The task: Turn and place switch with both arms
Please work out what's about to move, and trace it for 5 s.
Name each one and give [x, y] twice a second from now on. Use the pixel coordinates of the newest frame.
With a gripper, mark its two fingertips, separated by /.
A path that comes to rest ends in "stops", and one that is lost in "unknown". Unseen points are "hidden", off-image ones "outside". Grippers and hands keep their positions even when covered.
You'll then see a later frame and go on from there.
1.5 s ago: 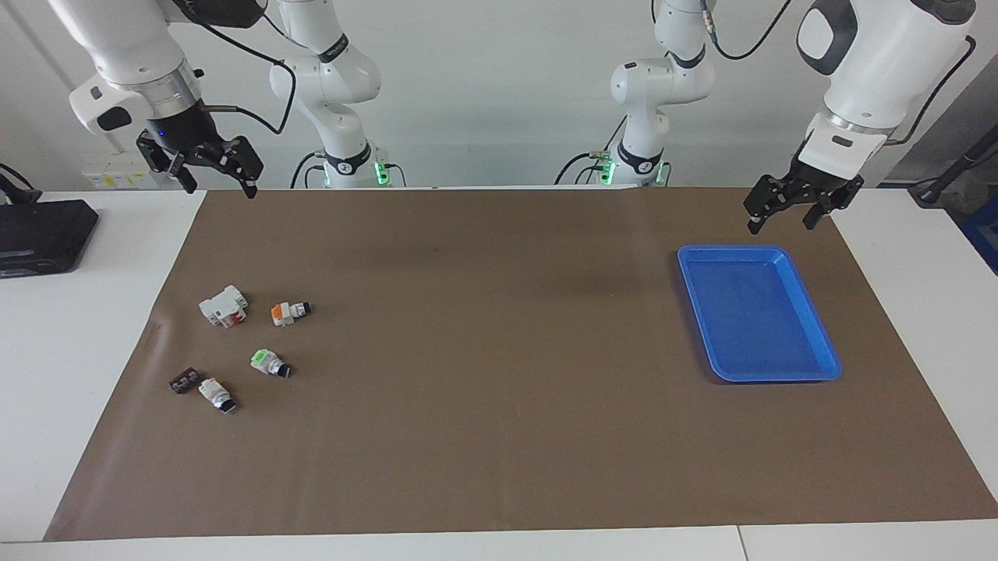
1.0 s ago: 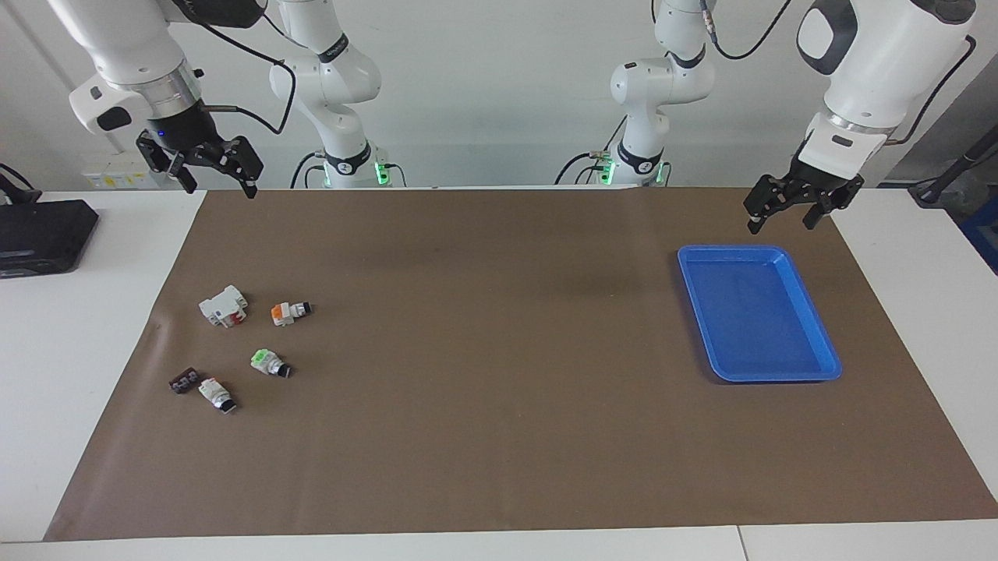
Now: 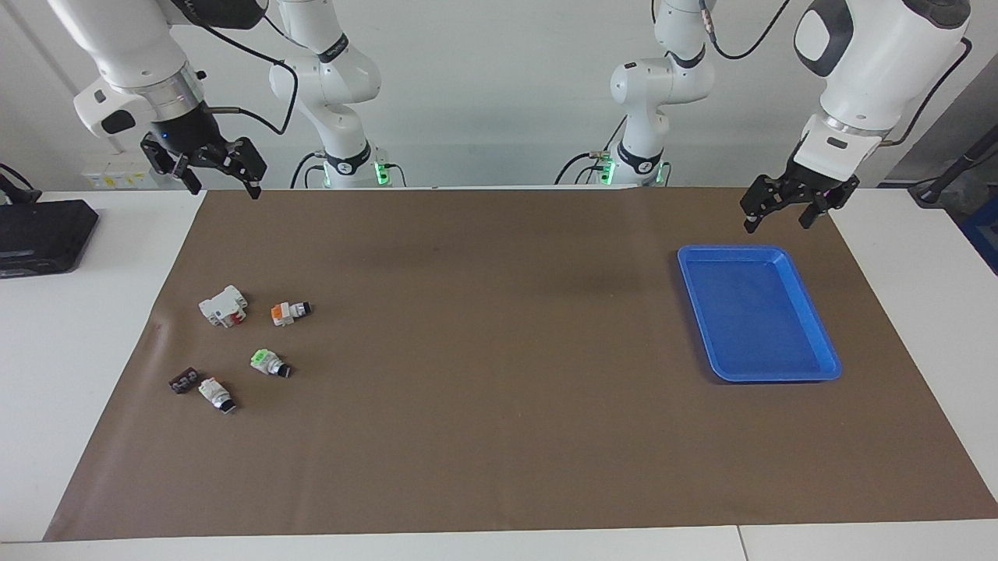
orange and white rotary switch: [290, 312] [290, 312] [290, 312] [290, 312] [290, 312] [290, 312] [290, 312] [290, 312] [305, 307] [359, 286] [435, 261]
robot's left gripper: [751, 229]/[803, 224] [761, 229]/[811, 223] [763, 229]/[813, 223] [755, 226]/[807, 223] [754, 224]/[807, 221] [757, 220]/[810, 216] [757, 219]/[810, 216] [757, 219]/[810, 216] [758, 219]/[811, 216] [756, 219]/[803, 218] [736, 222]/[771, 226]
robot's right gripper: [199, 191]/[255, 195] [197, 194]/[255, 194] [173, 211]/[232, 196] [198, 262]/[245, 231] [249, 319]/[277, 281] [265, 338]/[280, 301] [271, 335]/[282, 298] [278, 329]/[285, 301] [290, 322]/[293, 306] [343, 301]/[345, 284] [430, 273]/[430, 255]

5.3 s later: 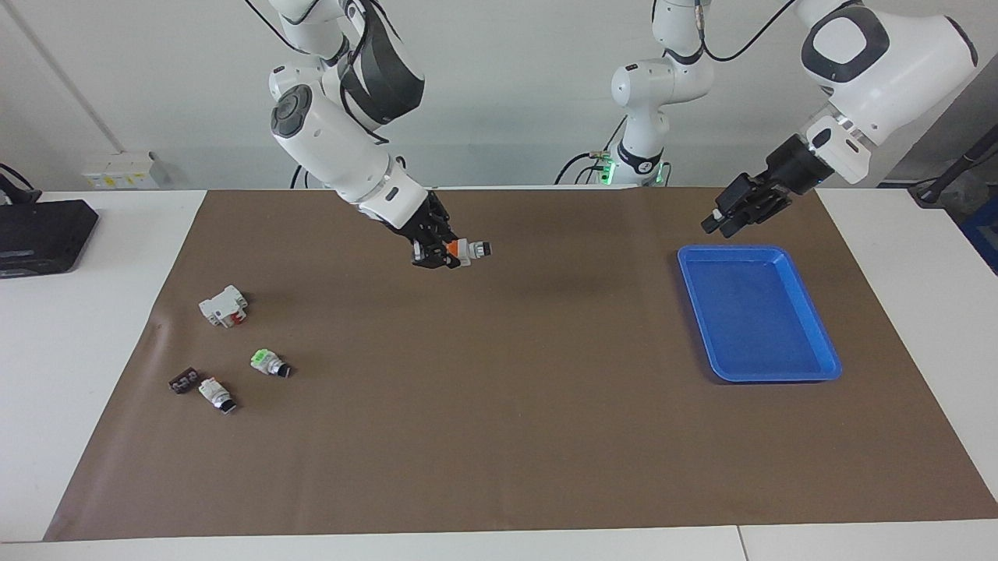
orange and white rotary switch: [468, 249] [514, 238] [547, 230] [552, 228] [554, 229] [554, 229] [554, 229] [552, 230] [551, 232] stops
robot's left gripper: [706, 229]/[724, 233] [646, 228]/[654, 230] [603, 229]/[608, 230] [605, 219]/[610, 222] [579, 216]/[582, 219] [572, 222]/[576, 224] [573, 225]/[576, 227] [569, 229]/[570, 230] [570, 230]/[572, 231] [566, 236]/[567, 236] [568, 239]/[568, 238]
robot's right gripper: [458, 265]/[458, 247] [508, 249]/[508, 232] [534, 244]/[534, 228] [540, 242]/[541, 226] [540, 242]/[541, 226] [540, 242]/[541, 226] [541, 242]/[541, 226] [538, 244]/[539, 228] [539, 246]/[541, 230] stops

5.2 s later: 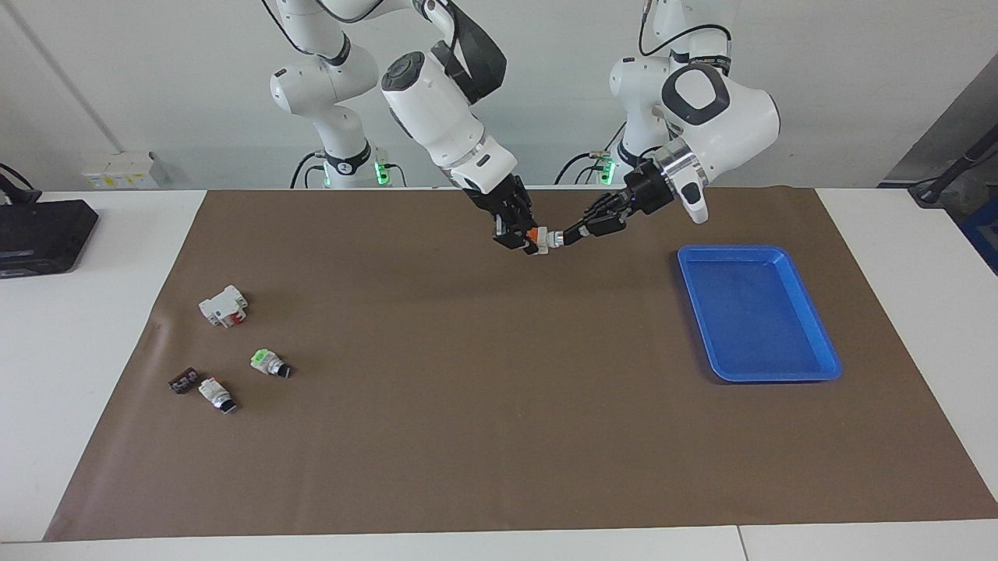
orange and white rotary switch: [546, 238] [549, 238] [551, 238] [555, 238] [558, 239] [568, 250] [601, 268] [677, 281] [741, 290] [766, 299] [784, 301]
robot's left gripper: [568, 239]/[568, 237] [571, 239]/[570, 235] [574, 239]/[572, 235] [580, 240]/[577, 235] [581, 240]/[579, 236] [597, 248]/[594, 244] [611, 256]/[608, 252] [700, 273]/[697, 269] [777, 270]/[778, 268] [781, 287]/[784, 285] [799, 294]/[802, 292]
robot's right gripper: [534, 252]/[537, 236] [537, 251]/[539, 235] [539, 251]/[541, 235] [544, 251]/[546, 235] [545, 251]/[547, 236] [540, 251]/[545, 217] [461, 287]/[478, 247] [326, 315]/[362, 278] [243, 306]/[298, 279] [196, 262]/[257, 251] [161, 194]/[220, 193]

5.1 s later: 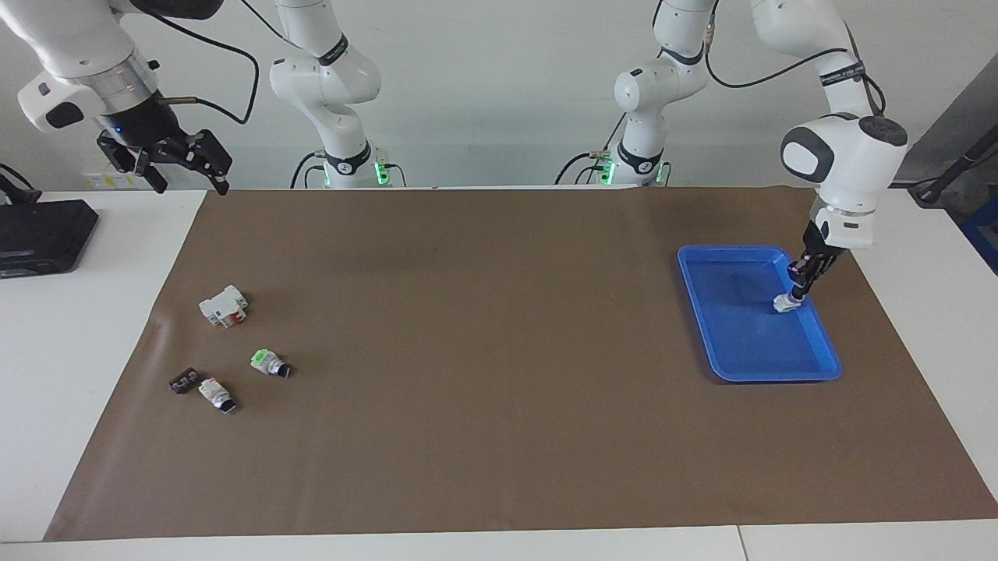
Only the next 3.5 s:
robot's left gripper: [800, 293]/[803, 291] [795, 294]/[798, 292] [788, 296]/[806, 287] [787, 285]/[809, 277] [747, 245]/[776, 242] [752, 219]/[782, 216] [760, 207]/[805, 201] [766, 210]/[821, 204]
robot's right gripper: [166, 190]/[224, 192] [190, 194]/[245, 197] [192, 190]/[248, 193] [192, 191]/[248, 194] [192, 191]/[248, 194] [192, 191]/[248, 194] [192, 191]/[248, 194] [200, 196]/[256, 198]

